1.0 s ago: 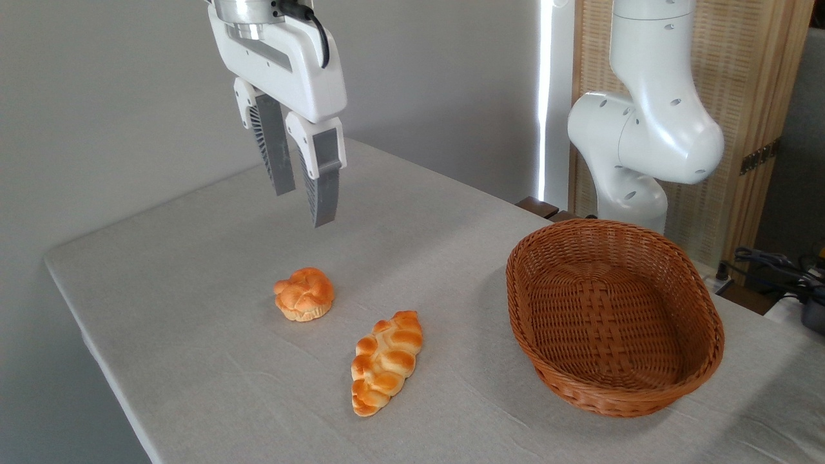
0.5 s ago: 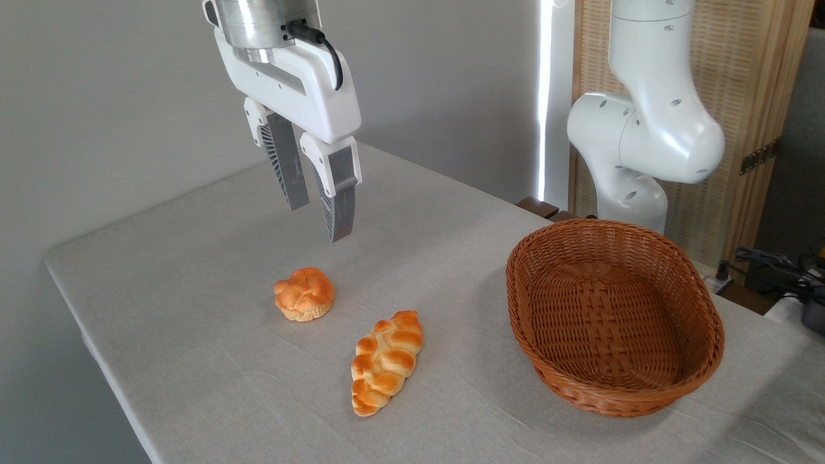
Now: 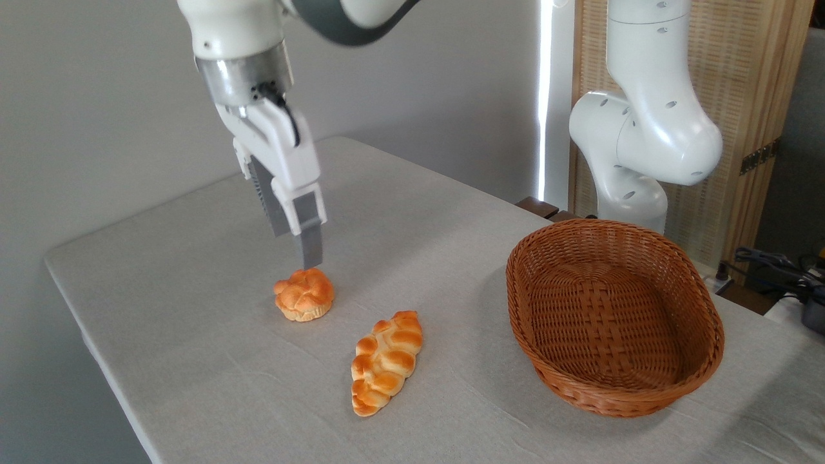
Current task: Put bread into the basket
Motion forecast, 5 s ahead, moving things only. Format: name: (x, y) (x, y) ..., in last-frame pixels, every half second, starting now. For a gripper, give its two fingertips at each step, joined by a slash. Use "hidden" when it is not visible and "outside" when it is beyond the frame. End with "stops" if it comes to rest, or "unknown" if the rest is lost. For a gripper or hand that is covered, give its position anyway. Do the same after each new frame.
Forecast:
round knotted bread bun: (304, 294) (304, 294) (304, 294) (304, 294) (336, 272) (390, 235) (449, 230) (510, 233) (571, 236) (573, 254) (574, 258)
robot gripper: (282, 233)/(313, 267) (291, 254)/(304, 284) (299, 273)/(310, 303) (301, 282)/(309, 303) (334, 262)/(341, 278) (389, 223)/(396, 240) (446, 220)/(455, 236) (505, 225)/(514, 241) (563, 231)/(574, 246) (559, 227)/(578, 253) (489, 194)/(506, 223)

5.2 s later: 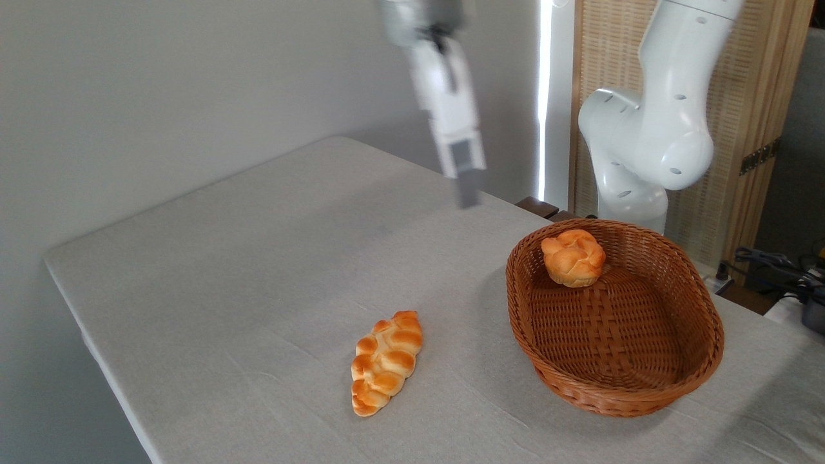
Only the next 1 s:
robot gripper: (455, 178)/(469, 208) (336, 197)/(367, 229) (311, 207)/(350, 238)

